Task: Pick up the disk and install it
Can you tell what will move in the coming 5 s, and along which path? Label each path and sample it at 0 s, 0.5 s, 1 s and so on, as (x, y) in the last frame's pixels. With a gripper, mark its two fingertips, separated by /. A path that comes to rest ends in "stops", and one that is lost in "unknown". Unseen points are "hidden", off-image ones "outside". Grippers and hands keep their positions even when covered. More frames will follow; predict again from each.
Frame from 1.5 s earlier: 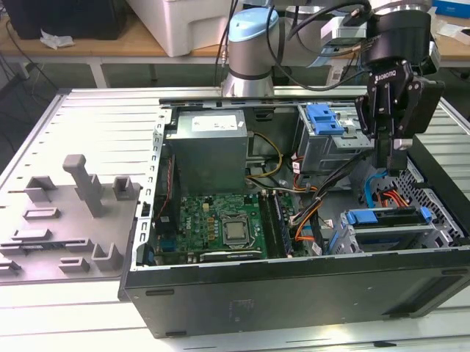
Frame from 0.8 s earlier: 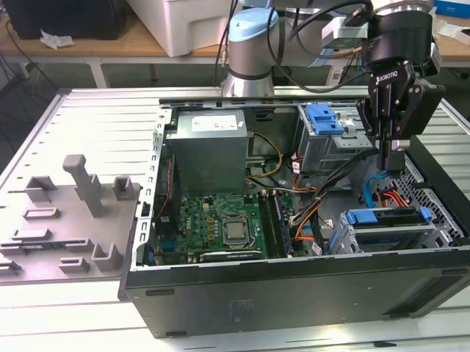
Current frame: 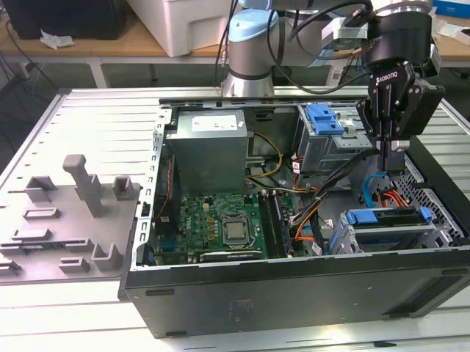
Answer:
gripper: (391, 167)/(395, 168) (391, 167)/(394, 168) (389, 170)/(392, 170) (390, 174)/(394, 175) (389, 177)/(392, 178) (391, 181)/(394, 182) (386, 177)/(389, 179) (387, 178)/(391, 180) (389, 182)/(392, 184) (392, 187)/(395, 189) (393, 189)/(396, 191)

